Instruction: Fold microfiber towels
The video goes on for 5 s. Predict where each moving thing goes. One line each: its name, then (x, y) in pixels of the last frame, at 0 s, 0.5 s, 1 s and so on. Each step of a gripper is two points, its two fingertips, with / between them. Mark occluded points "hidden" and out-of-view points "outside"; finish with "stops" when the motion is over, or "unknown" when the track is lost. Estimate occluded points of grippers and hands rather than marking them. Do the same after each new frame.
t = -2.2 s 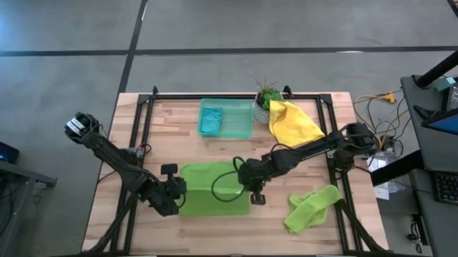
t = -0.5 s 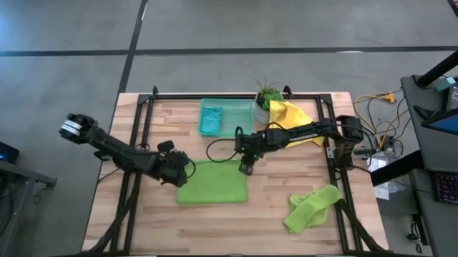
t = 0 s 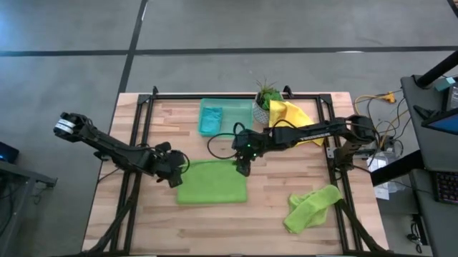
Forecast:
green microfiber towel: (213, 182) (213, 182) (213, 182) (213, 181) (214, 180) (214, 180) (213, 180) (218, 184) (222, 187) stops
robot's left gripper: (180, 161)/(182, 167) (184, 168)/(184, 168) (186, 167)/(186, 167) (185, 161)/(185, 161) (185, 157)/(185, 157) (187, 156)/(187, 156) (187, 172)/(187, 172) (183, 202)/(183, 202) (198, 193)/(198, 193) (214, 180)/(214, 180) (242, 161)/(242, 161)
robot's right gripper: (233, 164)/(234, 158) (230, 179)/(230, 179) (234, 190)/(234, 190) (236, 191)/(236, 191) (236, 191)/(236, 191) (233, 183)/(233, 183) (236, 197)/(236, 197) (246, 190)/(246, 190) (246, 191)/(246, 191) (250, 205)/(250, 205) (264, 207)/(264, 207)

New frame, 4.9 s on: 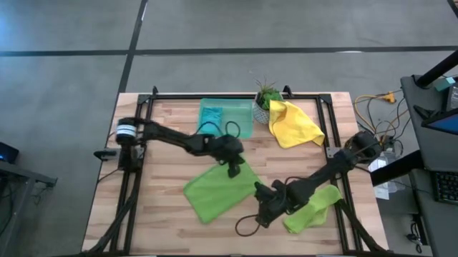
green microfiber towel: (223, 187) (216, 183) (212, 180) (212, 180) (214, 183) (215, 186) (215, 186) (215, 186) (214, 188) stops
robot's left gripper: (244, 162)/(244, 162) (222, 148)/(222, 148) (200, 144)/(200, 144) (179, 176)/(179, 176) (191, 205)/(191, 205) (181, 220)/(181, 220) (193, 217)/(189, 223) (197, 217)/(190, 227) (194, 221)/(190, 227) (192, 223)/(192, 223) (197, 222)/(197, 222)
robot's right gripper: (261, 206)/(261, 206) (271, 200)/(271, 200) (259, 193)/(259, 193) (248, 187)/(248, 187) (248, 187)/(248, 187) (244, 194)/(244, 194) (244, 194)/(244, 194) (245, 194)/(245, 194) (245, 194)/(245, 194) (244, 194)/(244, 194) (236, 208)/(237, 205)

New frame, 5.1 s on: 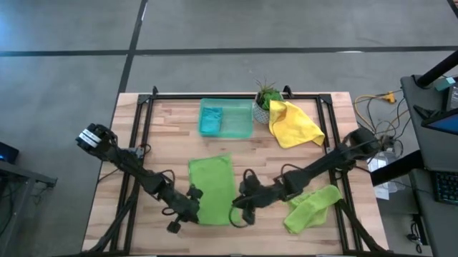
robot's left gripper: (198, 224)/(198, 224) (199, 224)/(199, 224) (203, 218)/(203, 218) (197, 203)/(197, 203) (197, 193)/(197, 193) (198, 189)/(198, 189) stops
robot's right gripper: (232, 204)/(232, 201) (224, 197)/(224, 197) (231, 199)/(231, 199) (231, 189)/(231, 189) (233, 203)/(232, 192) (222, 219)/(220, 206) (214, 216)/(214, 205) (216, 219)/(215, 212) (216, 220)/(216, 219) (215, 223)/(214, 216) (212, 214)/(212, 207)

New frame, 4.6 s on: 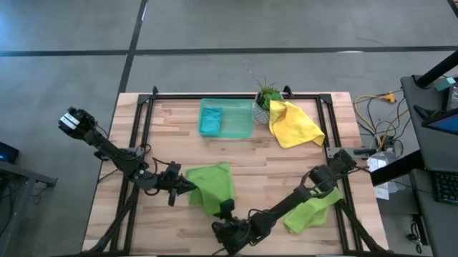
green microfiber towel: (210, 188) (210, 188) (211, 191) (215, 196) (217, 196) (219, 196) (219, 194) (220, 191) (220, 188) (220, 185) (221, 183)
robot's left gripper: (197, 187)/(197, 187) (197, 187)/(197, 187) (197, 187)/(197, 187) (193, 200)/(193, 200) (194, 203)/(194, 203) (199, 206)/(199, 206) (202, 196)/(202, 196) (200, 192)/(200, 192) (200, 187)/(200, 187) (198, 186)/(198, 186) (196, 183)/(196, 183)
robot's right gripper: (214, 222)/(214, 214) (212, 211)/(212, 205) (214, 212)/(214, 212) (228, 218)/(228, 218) (233, 216)/(233, 216) (235, 204)/(235, 204) (232, 190)/(232, 190) (233, 181)/(233, 181) (234, 171)/(234, 171) (235, 166)/(235, 166) (235, 161)/(235, 161)

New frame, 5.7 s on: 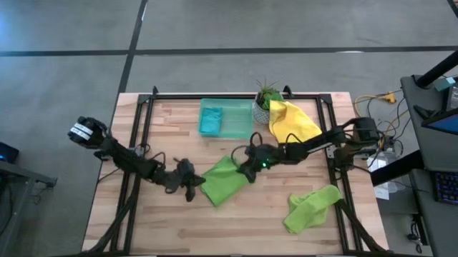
robot's left gripper: (206, 181)/(206, 181) (212, 174)/(212, 174) (205, 174)/(205, 174) (203, 177)/(204, 180) (203, 179)/(203, 180) (204, 180)/(204, 180) (204, 181)/(204, 181) (199, 190)/(199, 190) (198, 189)/(198, 189) (196, 190)/(196, 190) (192, 187)/(194, 193)
robot's right gripper: (237, 170)/(238, 167) (244, 177)/(245, 177) (242, 176)/(243, 176) (240, 176)/(240, 175) (240, 175)/(240, 175) (226, 164)/(226, 163) (222, 164)/(222, 163) (222, 160)/(222, 160) (222, 159)/(222, 159) (221, 159)/(221, 158) (219, 153)/(219, 153)

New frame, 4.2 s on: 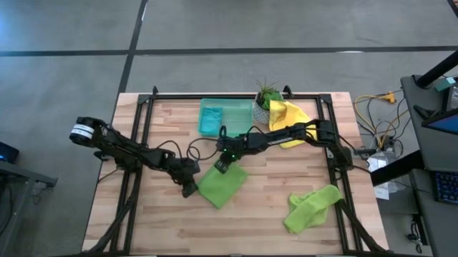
robot's left gripper: (197, 189)/(197, 189) (195, 189)/(196, 192) (186, 186)/(188, 192) (203, 178)/(204, 181) (230, 171)/(230, 171) (222, 163)/(222, 163) (218, 159)/(218, 159) (213, 158)/(213, 158) (211, 157)/(211, 157) (193, 185)/(193, 185) (195, 195)/(195, 195)
robot's right gripper: (221, 159)/(221, 158) (221, 158)/(221, 158) (219, 150)/(220, 149) (237, 165)/(237, 165) (248, 181)/(249, 180) (243, 181)/(243, 180) (220, 188)/(221, 188) (221, 197)/(221, 196) (229, 200)/(229, 199) (249, 196)/(250, 196) (245, 198)/(245, 197)

